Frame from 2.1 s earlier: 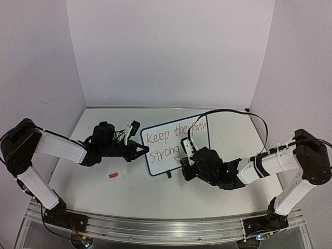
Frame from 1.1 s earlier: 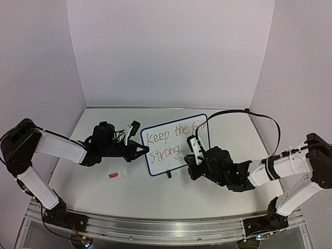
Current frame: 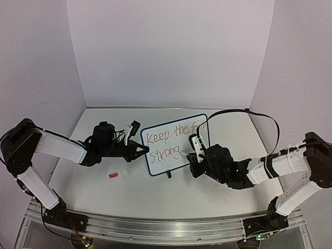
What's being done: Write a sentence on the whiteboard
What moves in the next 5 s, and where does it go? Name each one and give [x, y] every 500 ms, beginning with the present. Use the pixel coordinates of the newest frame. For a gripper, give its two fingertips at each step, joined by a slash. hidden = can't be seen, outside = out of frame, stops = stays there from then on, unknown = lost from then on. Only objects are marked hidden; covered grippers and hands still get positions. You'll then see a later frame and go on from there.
white marker pen: [189, 157] [189, 158] [188, 159] [187, 161] [189, 157] [191, 156] [191, 156] [201, 145] [213, 135] [212, 137] [208, 140]
left gripper: [149, 148]/[148, 151] [149, 148]/[148, 151] [149, 148]/[148, 151] [149, 148]/[148, 151] [149, 148]/[148, 151] [149, 148]/[148, 151] [149, 148]/[148, 151] [147, 148]/[146, 150] [138, 144]/[138, 147] [123, 159]/[121, 163] [116, 170]/[114, 174]
right gripper: [187, 157]/[189, 154] [186, 158]/[189, 155] [185, 159]/[188, 156] [184, 160]/[187, 157] [186, 157]/[189, 154] [188, 156]/[191, 153] [189, 156]/[191, 153] [198, 145]/[201, 142] [210, 136]/[213, 133] [210, 138]/[213, 134] [206, 141]/[209, 137]

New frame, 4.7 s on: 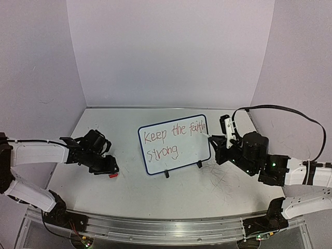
white marker pen: [211, 137] [206, 141] [208, 139] [208, 139] [208, 138] [201, 135] [174, 135] [162, 138] [157, 144] [155, 146] [155, 148]
red marker cap: [113, 175] [113, 175] [114, 177] [114, 180] [113, 181] [112, 174] [125, 146] [139, 148] [140, 151] stops
left gripper: [117, 169]/[114, 173] [116, 171]/[114, 174] [124, 174]/[117, 176] [122, 177]/[115, 180] [119, 179]/[114, 181] [116, 171]/[113, 174] [130, 140]/[128, 145] [141, 145]/[141, 150] [142, 148]/[141, 152] [142, 150]/[142, 154] [142, 151]/[142, 155]
right gripper: [208, 139]/[211, 135] [205, 142]/[208, 139] [206, 140]/[208, 137] [206, 140]/[208, 136] [205, 139]/[208, 136] [198, 136]/[201, 133] [171, 136]/[173, 133] [158, 139]/[159, 136] [156, 145]/[156, 142] [153, 149]/[153, 145] [152, 150]/[152, 147]

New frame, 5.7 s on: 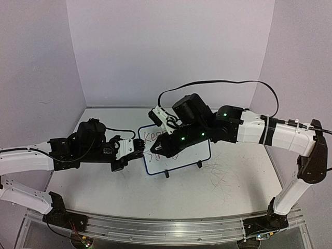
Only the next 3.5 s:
white marker pen: [154, 149] [154, 150] [155, 151] [151, 151] [148, 151] [146, 150] hidden hidden
red marker cap: [141, 154] [142, 154] [143, 156] [140, 157] [138, 159] [136, 160] hidden hidden
left gripper: [143, 152]/[143, 156] [144, 152]/[144, 156] [146, 153]/[145, 157] [143, 155]/[143, 159] [139, 157]/[140, 161] [134, 161]/[136, 164] [126, 170]/[126, 174] [118, 180]/[116, 183]
right gripper: [151, 152]/[151, 149] [148, 154]/[148, 150] [149, 155]/[149, 151] [159, 141]/[159, 138] [170, 127]/[170, 123] [181, 114]/[182, 110] [198, 106]/[199, 102] [215, 98]/[216, 94]

